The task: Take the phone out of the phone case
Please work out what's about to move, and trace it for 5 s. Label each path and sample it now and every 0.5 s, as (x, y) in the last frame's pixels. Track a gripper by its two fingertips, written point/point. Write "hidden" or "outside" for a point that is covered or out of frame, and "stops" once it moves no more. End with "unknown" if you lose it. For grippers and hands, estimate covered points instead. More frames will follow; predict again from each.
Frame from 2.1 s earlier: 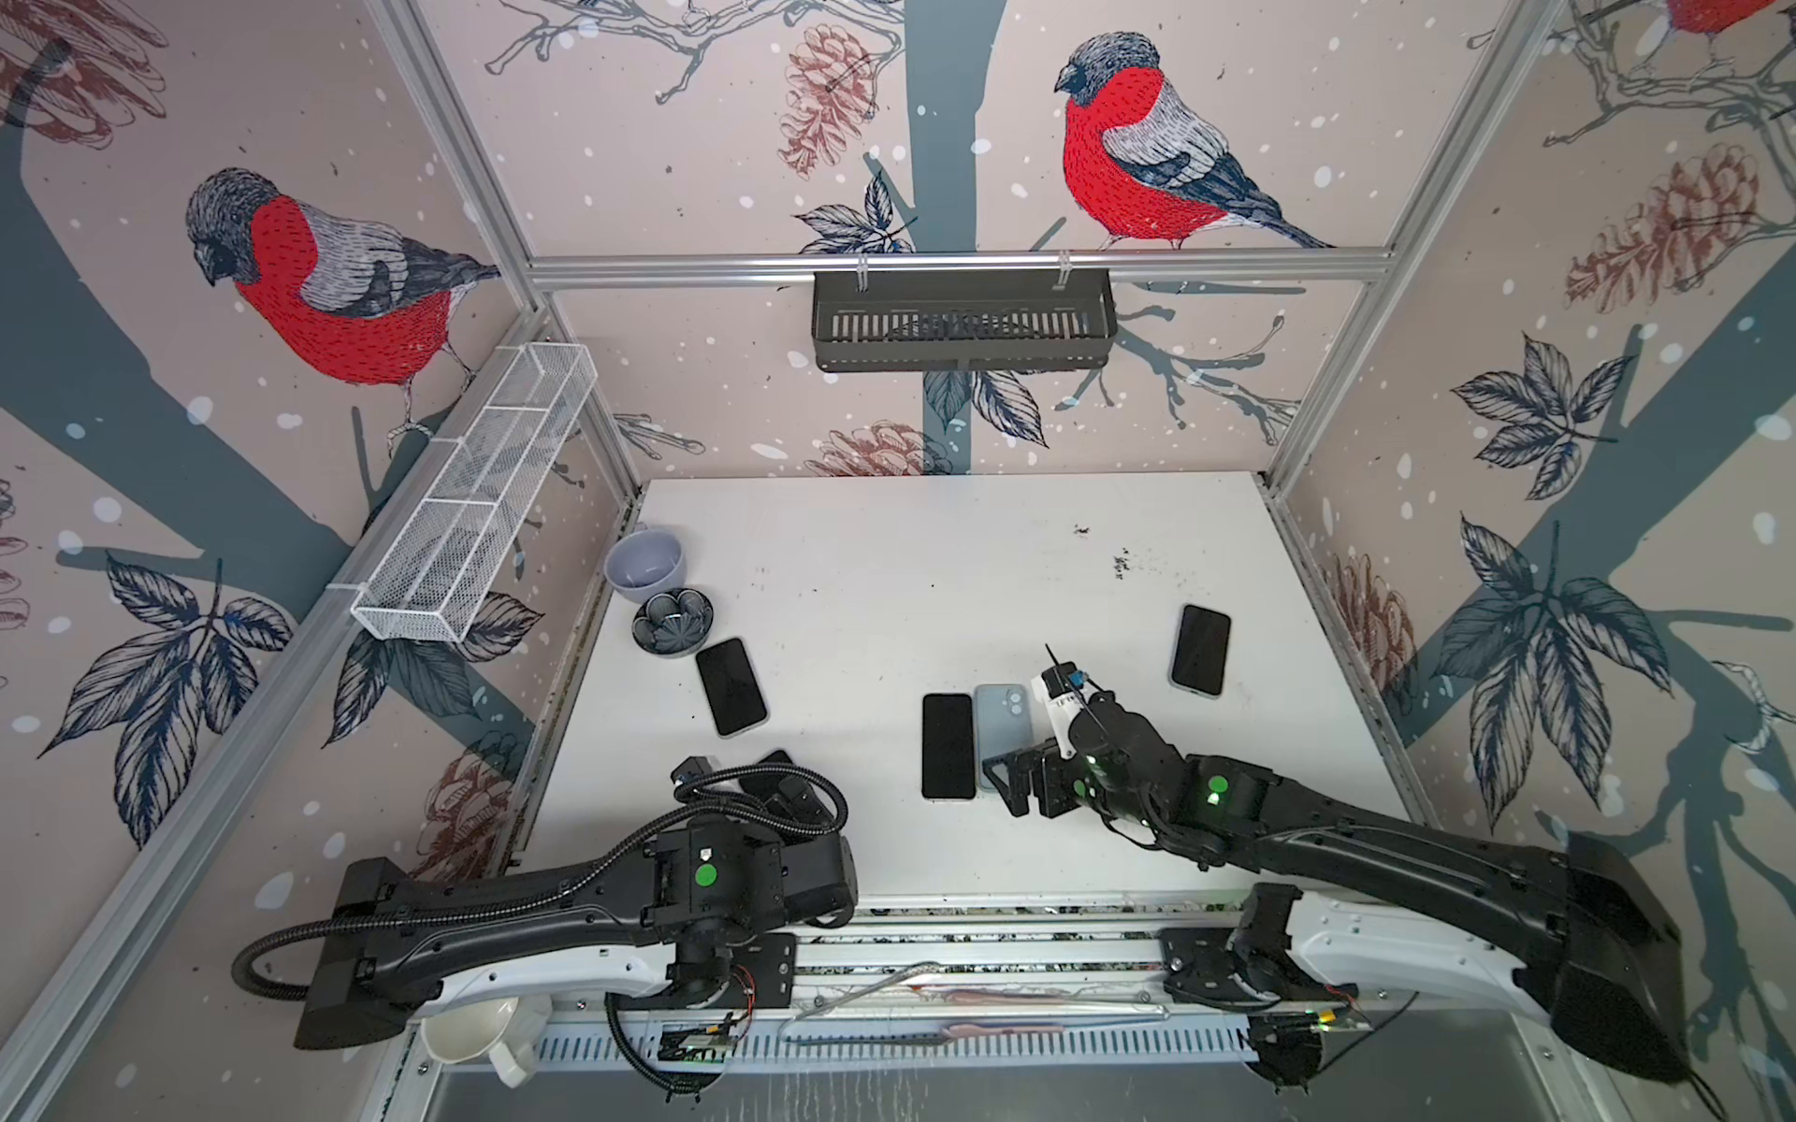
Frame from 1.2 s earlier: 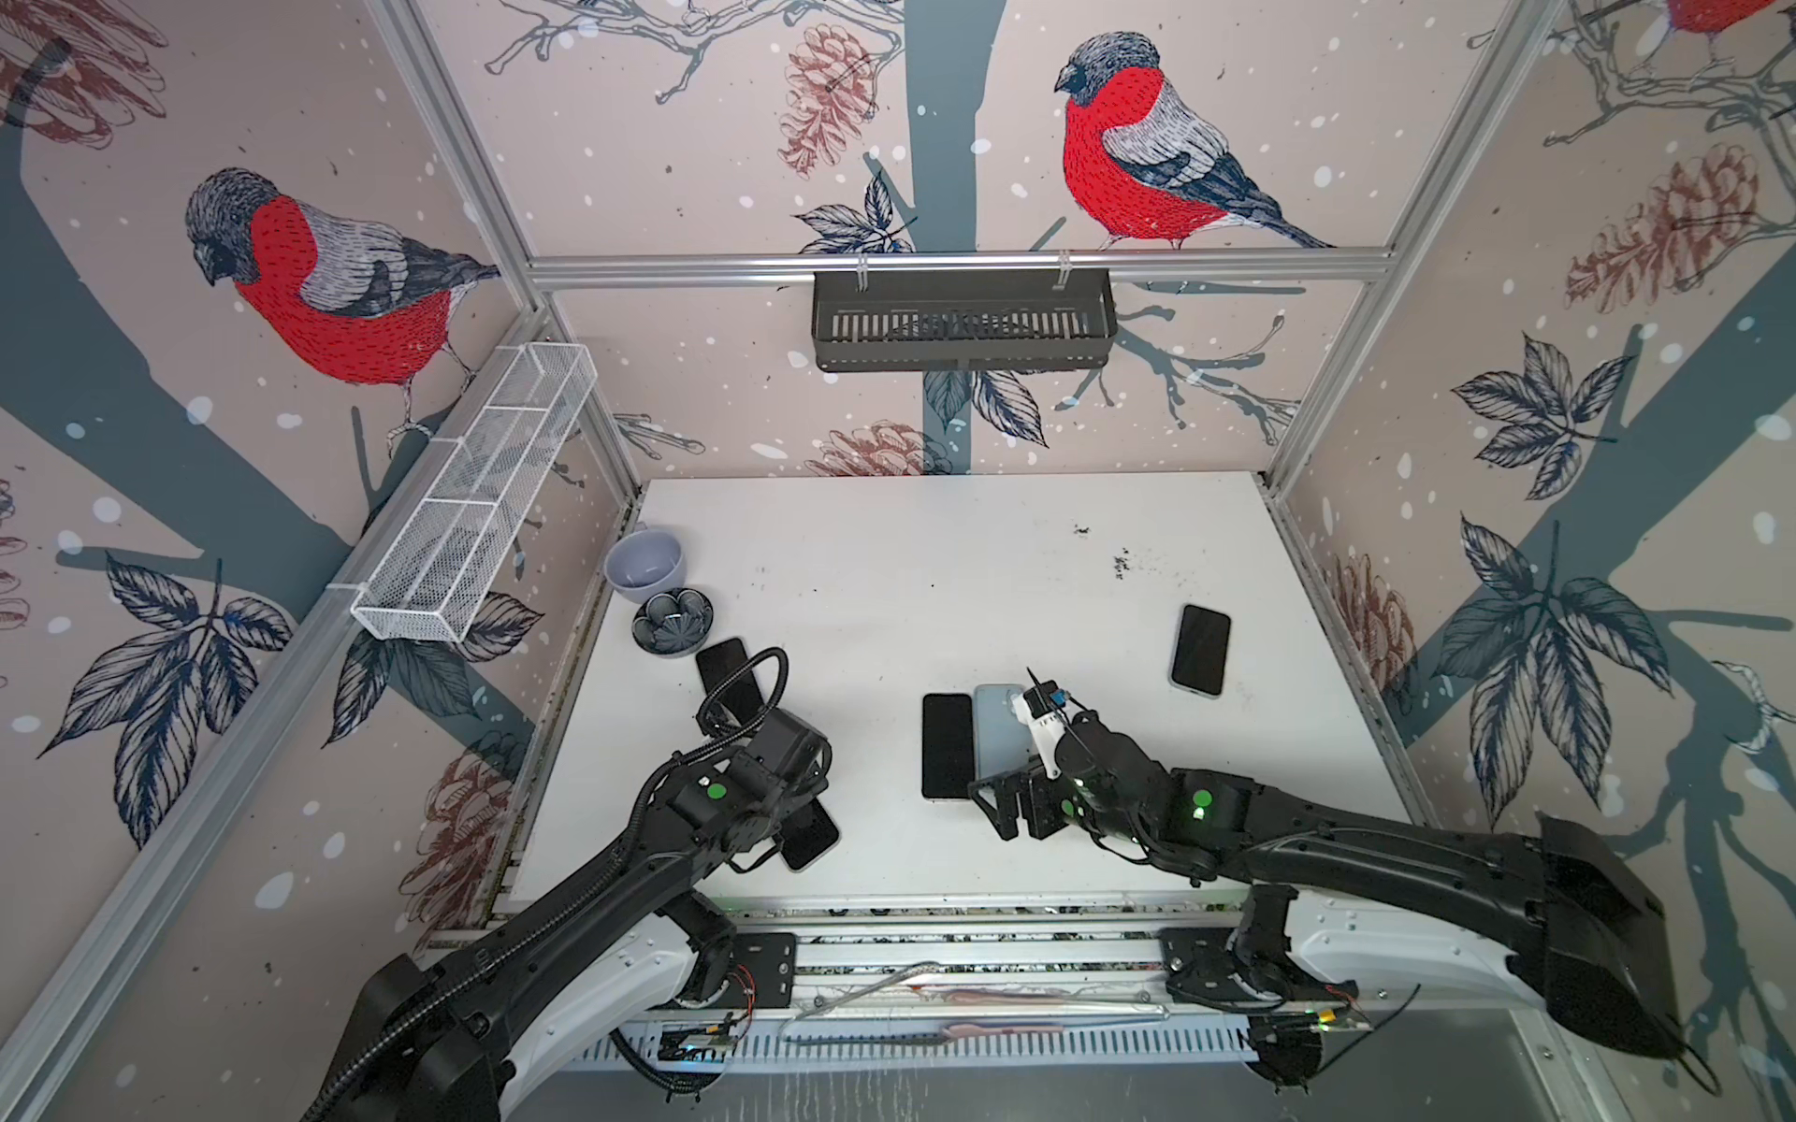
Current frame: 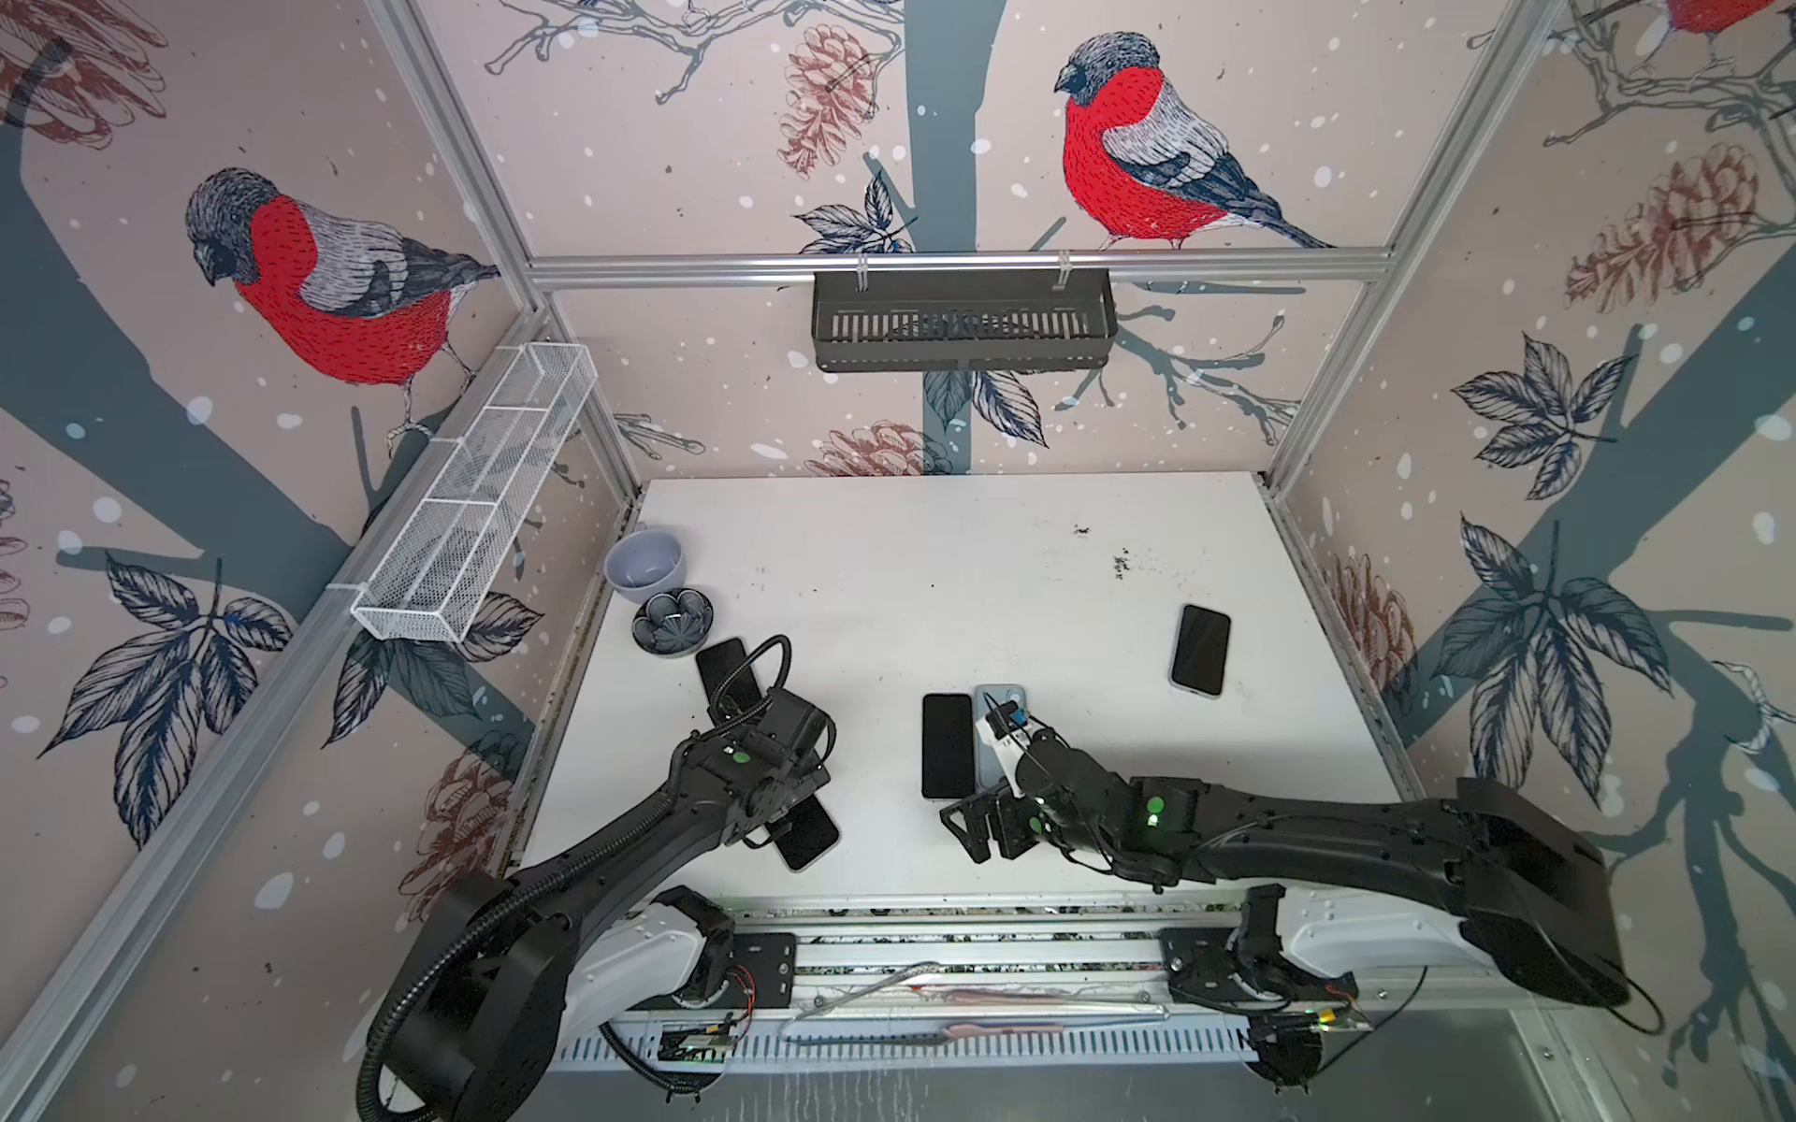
black phone: (794, 808) (794, 808) (794, 808) (821, 796) (854, 781) (889, 767) (925, 758) (951, 750) (973, 733) (1011, 711) (1013, 711)
light blue phone case: (794, 808) (794, 808) (794, 808) (821, 796) (854, 781) (889, 767) (925, 758) (951, 750) (973, 733) (1011, 711) (1013, 710)
robot's left gripper: (738, 809)/(802, 768) (744, 808)/(801, 772) (750, 803)/(800, 772) (770, 797)/(820, 770) (801, 772)/(851, 754) (858, 736)/(914, 737) (890, 729)/(950, 737) (913, 726)/(974, 738) (915, 721)/(986, 741) (855, 705)/(926, 743) (877, 723)/(938, 789)
robot's right gripper: (943, 816)/(999, 786) (928, 830)/(985, 796) (917, 839)/(973, 803) (908, 847)/(963, 811) (899, 841)/(949, 800) (916, 827)/(955, 785) (941, 801)/(964, 777) (947, 797)/(957, 786) (953, 788)/(957, 783) (1017, 729)/(1022, 724) (1010, 733)/(1014, 724)

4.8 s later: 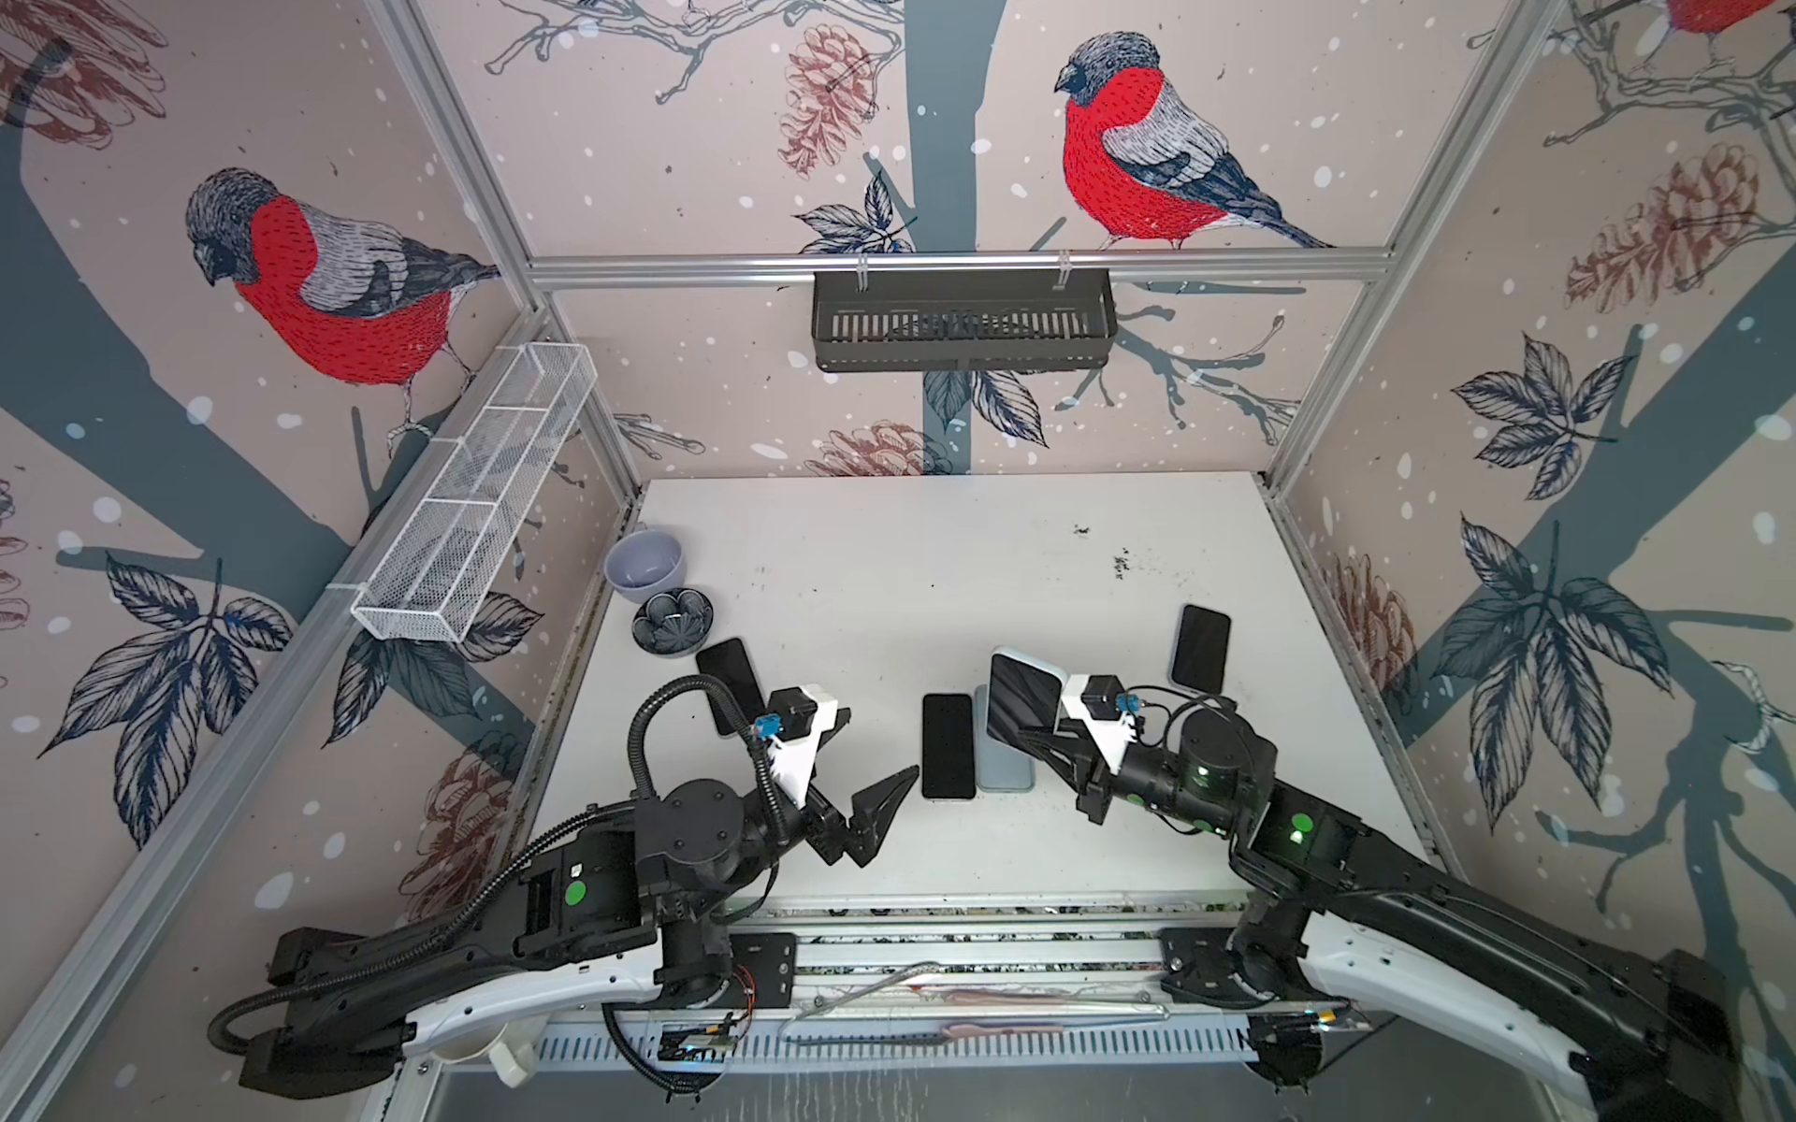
black phone: (1024, 710) (996, 712) (996, 734) (995, 753) (990, 754) (984, 714) (982, 653) stops
light blue phone case: (1024, 710) (996, 710) (996, 732) (995, 750) (990, 752) (984, 714) (982, 653) stops
robot's left gripper: (854, 714)/(918, 770) (912, 729)/(963, 807) (943, 718)/(976, 790) (967, 723)/(982, 767) (981, 749)/(984, 760) (960, 692)/(967, 698) (952, 643)/(958, 645) stops
robot's right gripper: (1020, 734)/(1024, 726) (999, 736)/(1001, 727) (1004, 764)/(1004, 755) (1000, 783)/(999, 773) (998, 788)/(997, 779) (1011, 738)/(1046, 665) (1045, 682)/(1083, 651) (1041, 716)/(1054, 693) (1039, 725)/(1040, 702) stops

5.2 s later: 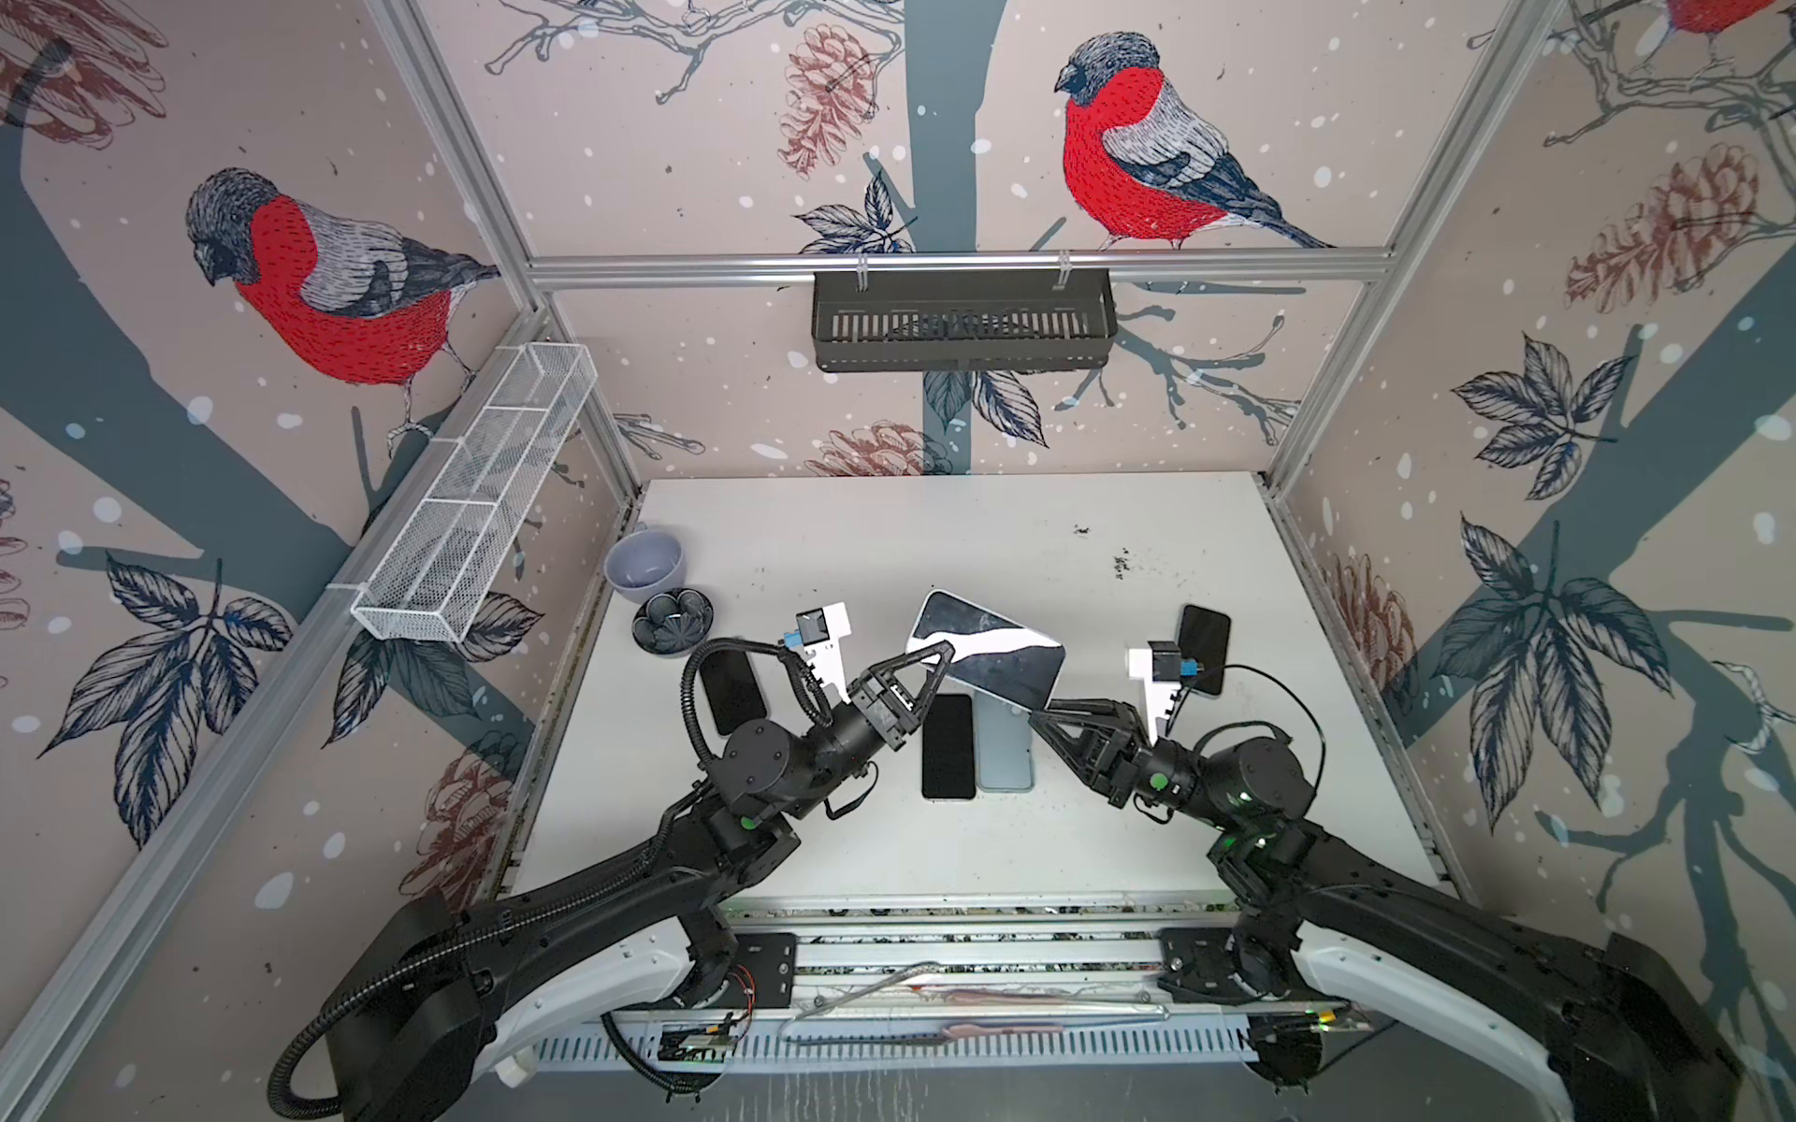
black phone: (988, 651) (995, 655) (1010, 654) (1019, 665) (957, 651) (957, 690) (967, 720) (971, 729) stops
light blue phone case: (988, 651) (995, 655) (1010, 654) (1019, 665) (957, 651) (957, 690) (967, 720) (971, 729) stops
robot's left gripper: (949, 645)/(951, 645) (954, 646)/(955, 647) (975, 636)/(977, 636) (986, 638)/(989, 637) (934, 625)/(940, 627) (947, 665)/(952, 672) (960, 697)/(964, 707) stops
robot's right gripper: (1032, 716)/(1032, 705) (1035, 719)/(1034, 715) (1030, 734)/(1031, 728) (1035, 738)/(1052, 704) (1038, 704)/(1079, 661) (1027, 689)/(1075, 632) (996, 773)/(1015, 693) (999, 808)/(1003, 733) (1000, 798)/(1002, 750) (1000, 790)/(1001, 762) (1001, 790)/(1001, 766)

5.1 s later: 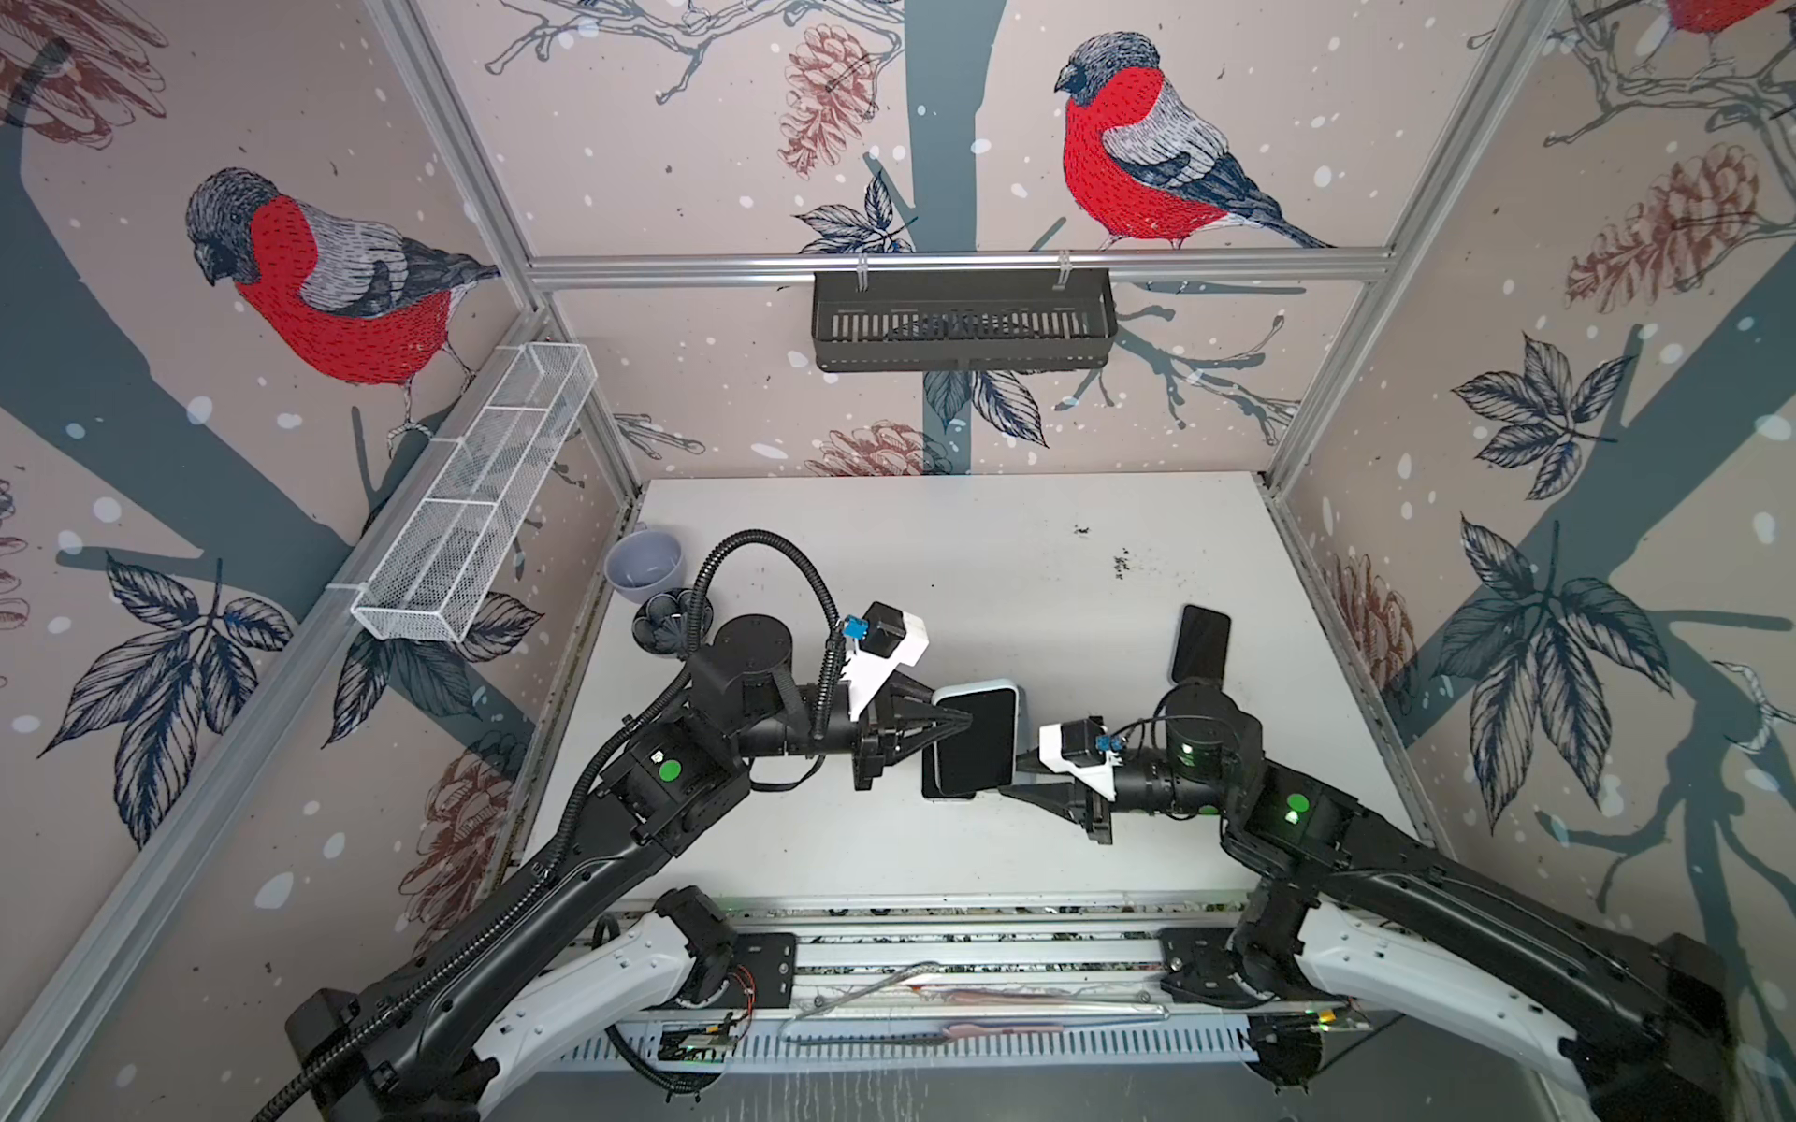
black phone: (974, 738) (977, 741) (979, 741) (972, 723) (957, 700) (950, 691) (948, 688) (948, 690) (949, 690) stops
light blue phone case: (974, 738) (977, 741) (979, 741) (972, 723) (957, 700) (950, 691) (948, 688) (948, 690) (949, 690) stops
robot's left gripper: (967, 708)/(969, 717) (970, 714)/(972, 723) (986, 704)/(988, 713) (983, 680)/(986, 687) (947, 647)/(950, 649) (930, 637)/(932, 637) (930, 637)/(932, 637) (929, 639)/(930, 640) (928, 640)/(929, 640) (933, 645)/(934, 645) (939, 654)/(940, 654)
robot's right gripper: (1000, 792)/(1001, 768) (1000, 797)/(1000, 782) (992, 800)/(992, 785) (991, 781)/(997, 740) (1034, 704)/(1076, 649) (1012, 752)/(1030, 716) (1000, 760)/(1016, 726) (999, 759)/(1014, 725) (998, 758)/(1015, 726) (998, 744)/(1015, 716) (997, 746)/(1003, 729)

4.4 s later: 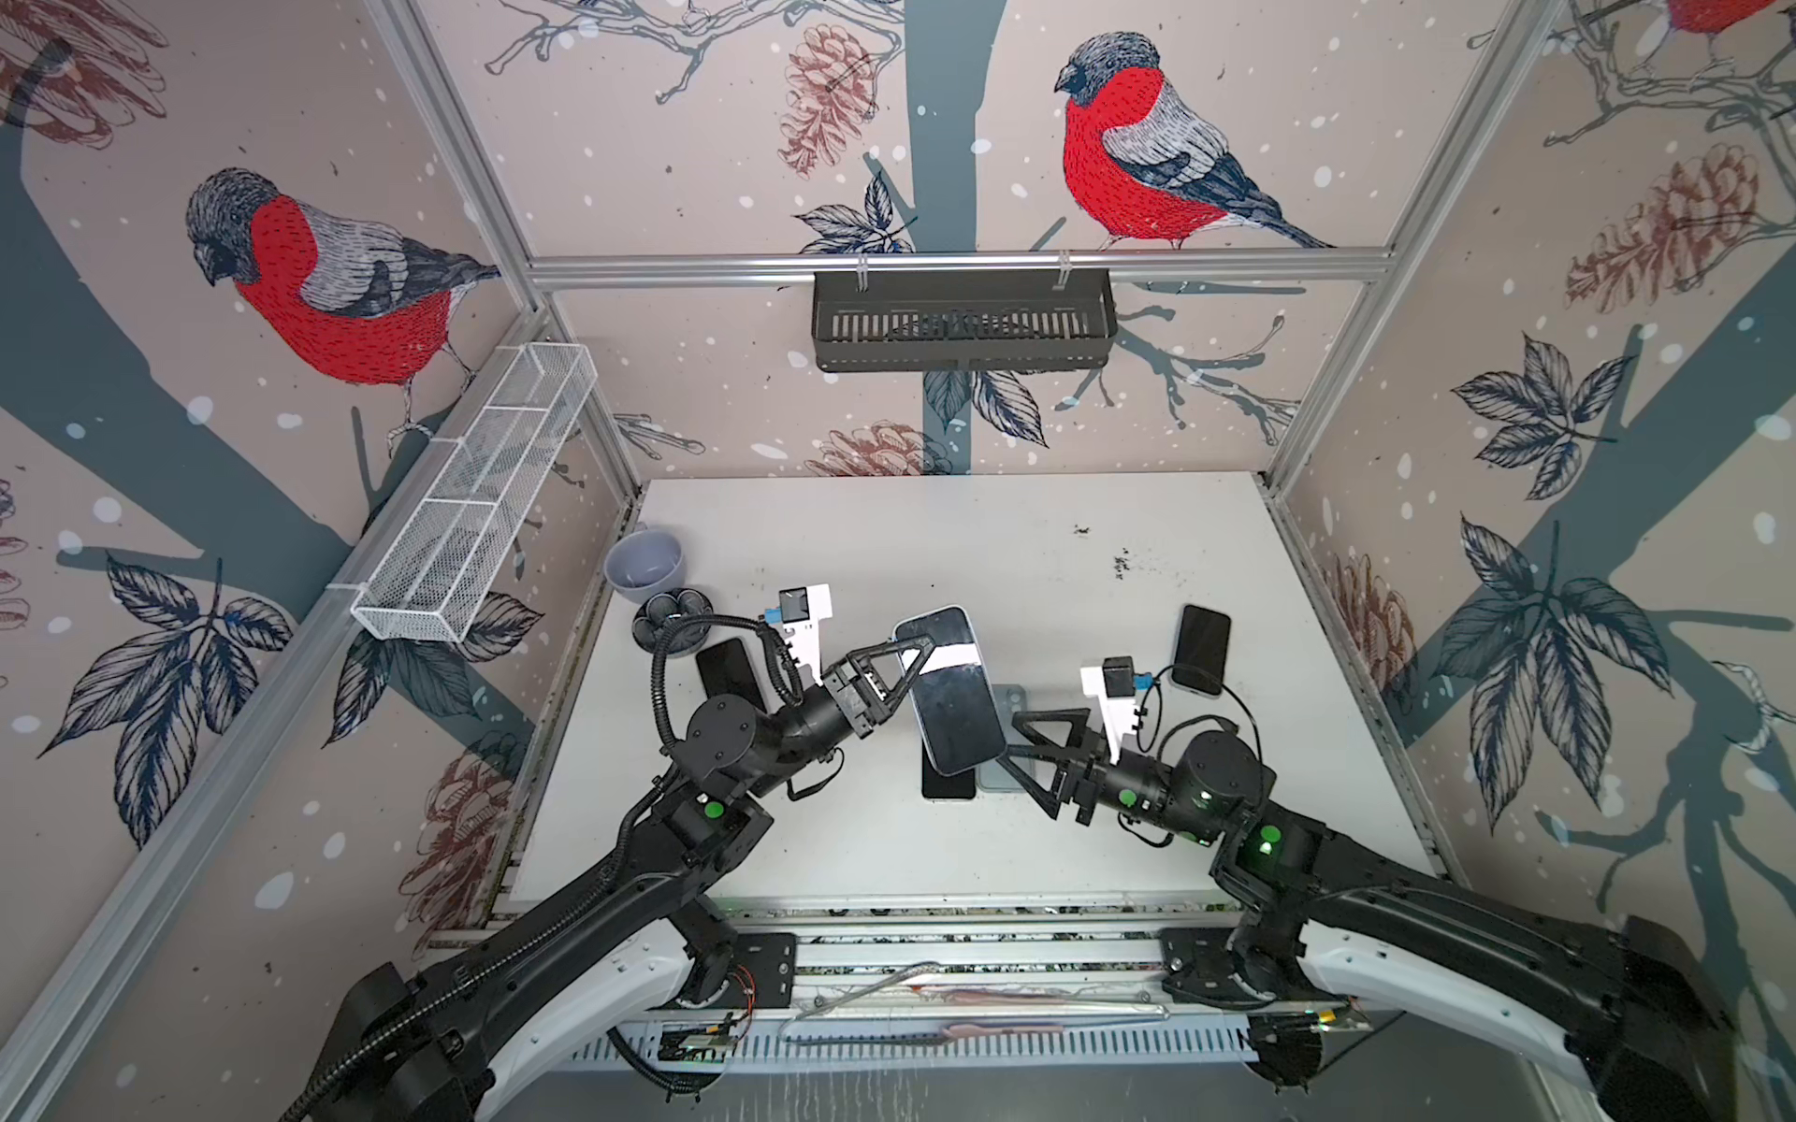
black phone: (951, 690) (955, 701) (963, 703) (980, 695) (996, 686) (1016, 685) (1016, 690) (1016, 693) (1016, 701) (1018, 708) (1024, 724)
light blue phone case: (951, 690) (955, 701) (963, 703) (980, 695) (996, 686) (1016, 685) (1016, 690) (1016, 693) (1016, 701) (1018, 708) (1024, 724)
robot's left gripper: (932, 642)/(933, 642) (938, 653)/(939, 654) (937, 657)/(938, 658) (924, 659)/(938, 657) (902, 665)/(932, 661) (956, 678)/(1012, 709) (1021, 723)/(1067, 776) (1027, 726)/(1065, 774) (1023, 724)/(1058, 766) stops
robot's right gripper: (997, 748)/(1014, 718) (998, 746)/(1006, 726) (999, 746)/(999, 743) (1012, 733)/(1013, 733) (1034, 723)/(1035, 723) (1051, 722)/(1052, 722) (1055, 725)/(1056, 725) (1053, 728)/(1055, 728) (1054, 739)/(1055, 739) stops

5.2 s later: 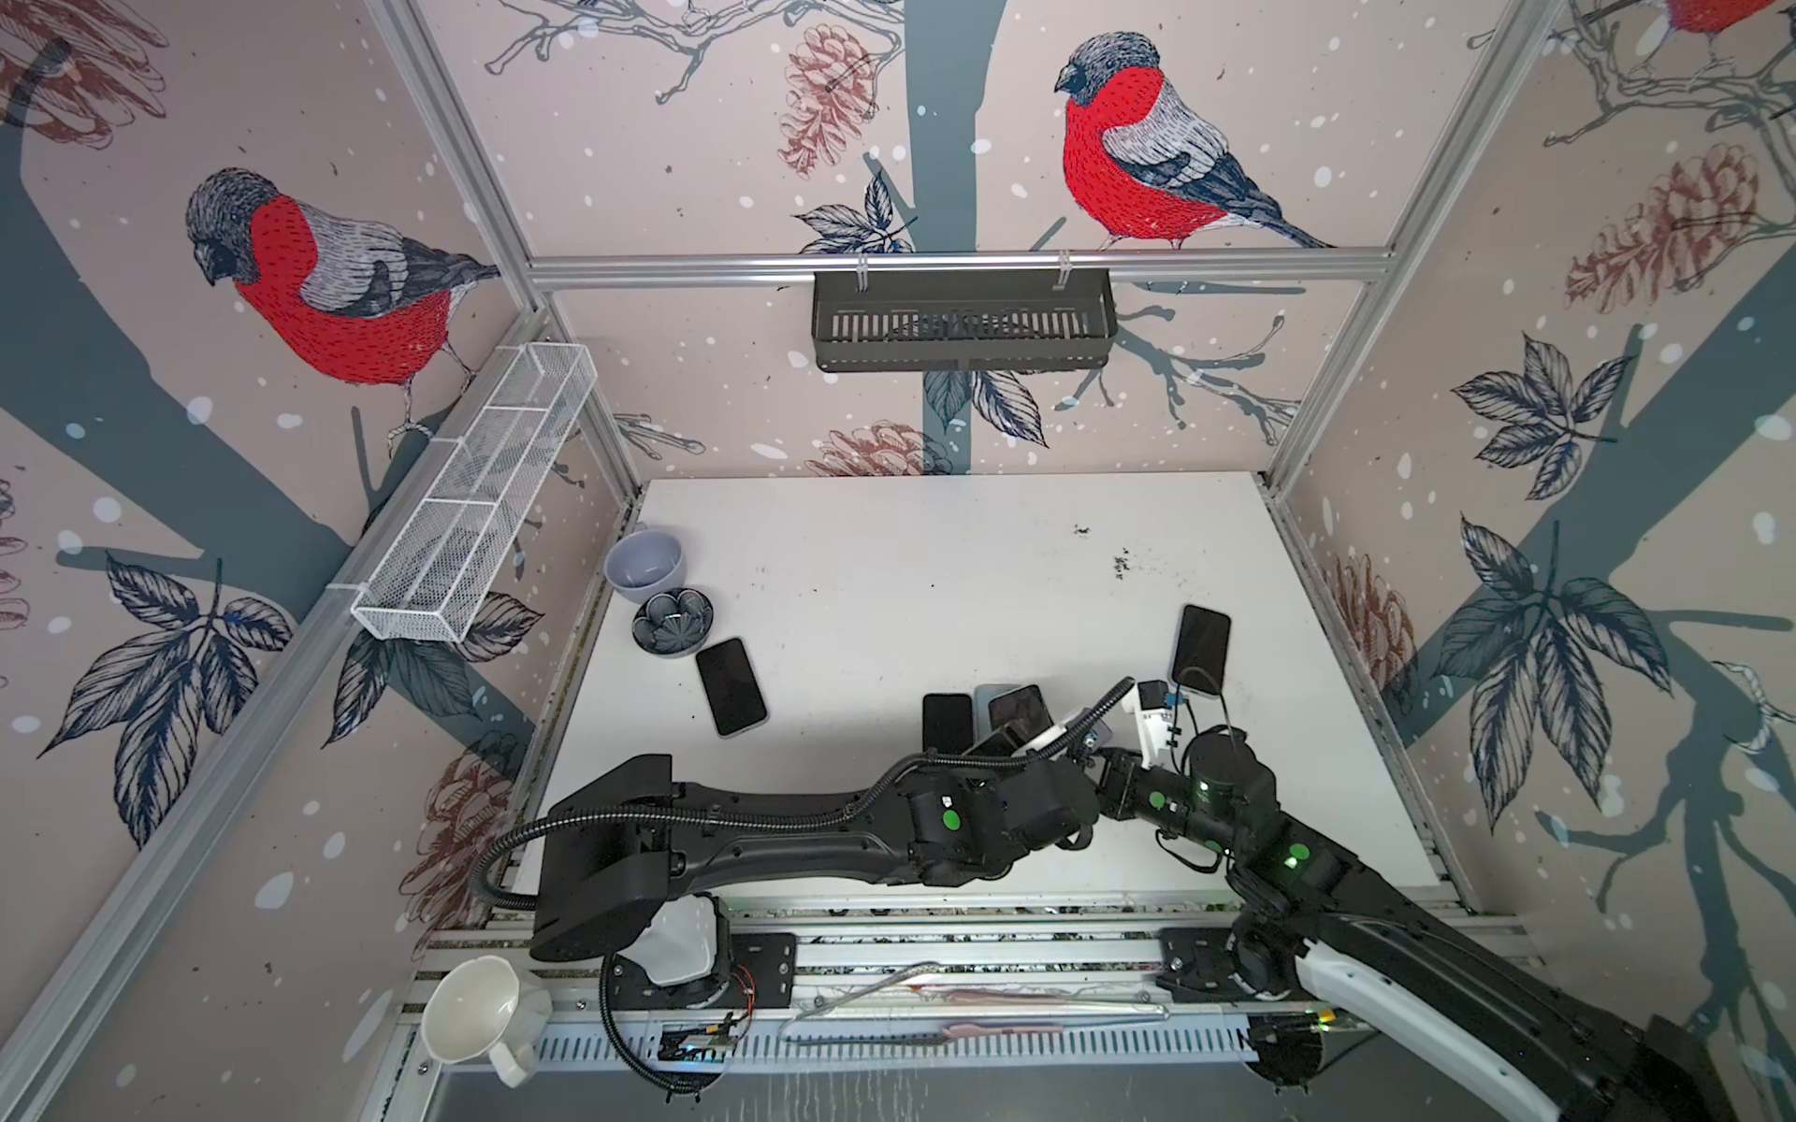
black phone: (1027, 732) (1027, 741) (1030, 749) (1020, 739) (998, 725) (953, 706) (924, 682) (929, 665) (942, 661) stops
light blue phone case: (1027, 732) (1030, 741) (1036, 749) (1036, 744) (1036, 733) (1036, 718) (1022, 680) (1011, 649) stops
robot's left gripper: (1020, 722)/(1047, 755) (1029, 739)/(1041, 752) (1034, 748)/(1039, 755) (1026, 735)/(1032, 741) (1003, 722)/(1009, 729) (960, 710)/(965, 716) (926, 670)/(930, 676) (938, 657)/(941, 662) (953, 659)/(955, 665) (949, 637)/(967, 684) (950, 627)/(974, 686)
robot's right gripper: (1057, 755)/(1059, 755) (1057, 757)/(1059, 757) (1057, 759)/(1058, 759) (1061, 765)/(1062, 765) (1065, 772)/(1066, 772) (1068, 768)/(1069, 768) (1060, 712)/(1061, 713) (1031, 675)/(1033, 676) (1028, 666)/(1030, 667) (1022, 663)/(1027, 666) (1015, 658)/(1034, 669)

